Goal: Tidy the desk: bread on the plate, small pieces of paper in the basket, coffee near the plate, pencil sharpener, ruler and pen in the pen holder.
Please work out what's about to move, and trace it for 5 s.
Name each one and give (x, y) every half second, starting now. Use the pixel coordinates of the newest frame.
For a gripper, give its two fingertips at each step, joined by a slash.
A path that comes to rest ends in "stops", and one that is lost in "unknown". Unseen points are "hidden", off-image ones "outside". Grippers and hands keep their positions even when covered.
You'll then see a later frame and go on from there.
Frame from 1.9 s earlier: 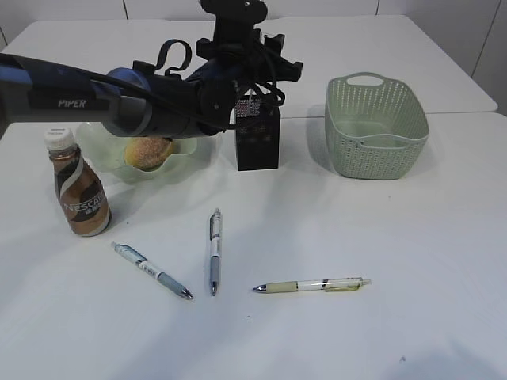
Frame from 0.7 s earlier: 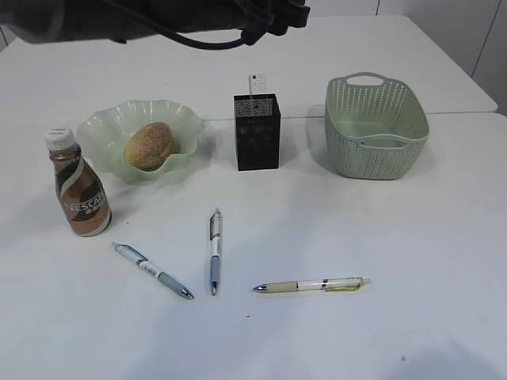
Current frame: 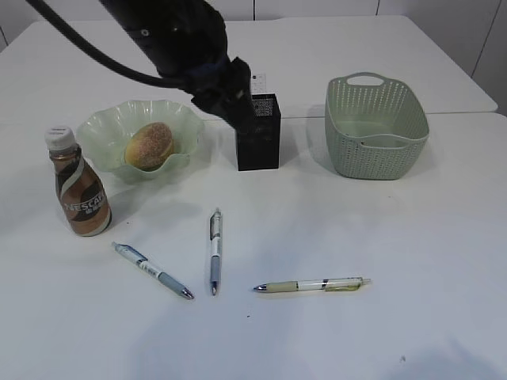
robot's left gripper: (218, 107)/(241, 124) (189, 137)/(212, 155) (174, 155)/(202, 170) (162, 192)/(189, 205) (151, 192)/(177, 205) (81, 218)/(112, 233) (26, 238)/(65, 246) (58, 223)/(95, 227) outside/(3, 175) outside outside

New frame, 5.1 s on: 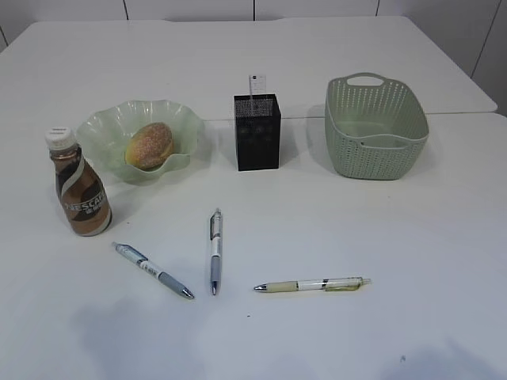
robot's right gripper: outside outside (400, 222)/(429, 193) (355, 214)/(381, 187) (280, 186)/(305, 166) (146, 248)/(171, 219) (125, 254)/(148, 228) (137, 248)/(160, 225) (129, 253)/(155, 231) (131, 256)/(157, 235) (123, 255)/(152, 237)

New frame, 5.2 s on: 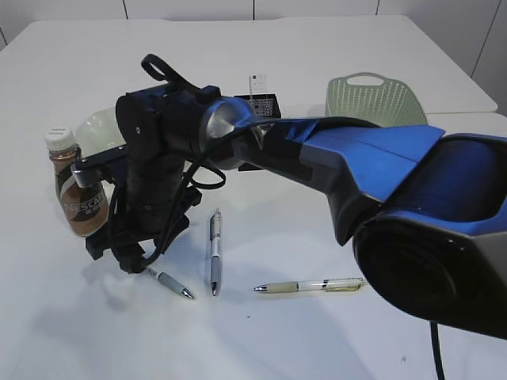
light blue pen: (153, 271) (153, 271) (153, 271) (153, 271) (152, 271) (151, 271) (134, 240) (124, 186) (142, 120) (176, 55) (205, 0)
robot's right gripper: (126, 263)/(156, 246) (124, 279)/(154, 259) (130, 274)/(159, 254) (133, 277)/(161, 257) (141, 273)/(155, 262) (144, 269)/(151, 265) (127, 240)/(134, 236) (116, 186)/(123, 182) (141, 94)/(149, 91) (177, 2)/outside outside

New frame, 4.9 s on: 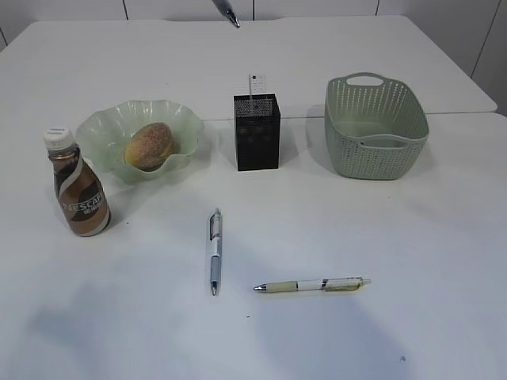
light blue pen: (204, 0) (203, 23) (198, 70) (208, 86) (249, 70) (270, 50) (264, 47) (264, 43) (270, 44) (271, 53) (267, 57)
robot's right gripper: outside (193, 4)/outside (193, 78)/(200, 74) (209, 84)/(216, 80) (247, 71)/(254, 67) (269, 50)/(276, 47) (266, 45)/(273, 43) (262, 46)/(269, 45) (270, 38)/(277, 36) (271, 54)/(278, 53) (271, 58)/(277, 56)

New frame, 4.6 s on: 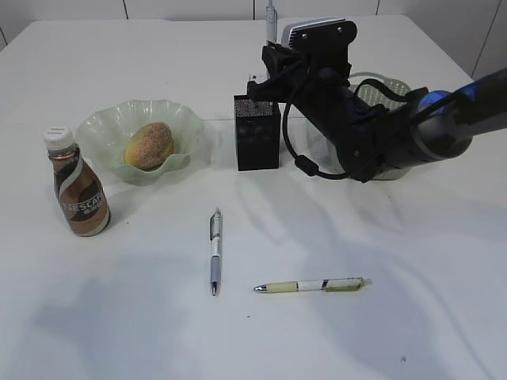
light blue pen: (270, 56) (265, 58) (260, 59) (255, 61) (255, 81) (254, 102) (254, 123) stops
robot's right gripper: (271, 55)/(277, 54) (271, 58)/(277, 56) (260, 45)/(267, 43) (254, 56)/(260, 54) (254, 72)/(260, 71) (251, 81)/(263, 77) (246, 81)/(268, 73) (260, 63)/(285, 56) (290, 51)/(317, 44) (313, 67)/(341, 59) (350, 31)/(383, 23)

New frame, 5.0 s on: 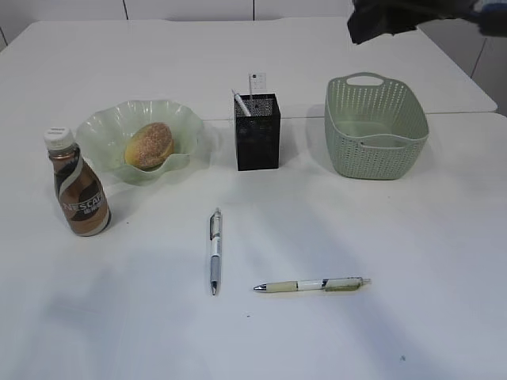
robot's right gripper: (354, 32)/(387, 23) (400, 106)/(434, 95) (414, 152)/(445, 135) (415, 172)/(446, 155) (381, 182)/(414, 174) (341, 187)/(372, 184) (263, 204)/(289, 200) (224, 204)/(253, 203) (213, 202)/(242, 204) (202, 203)/(228, 204) (200, 227)/(226, 227)

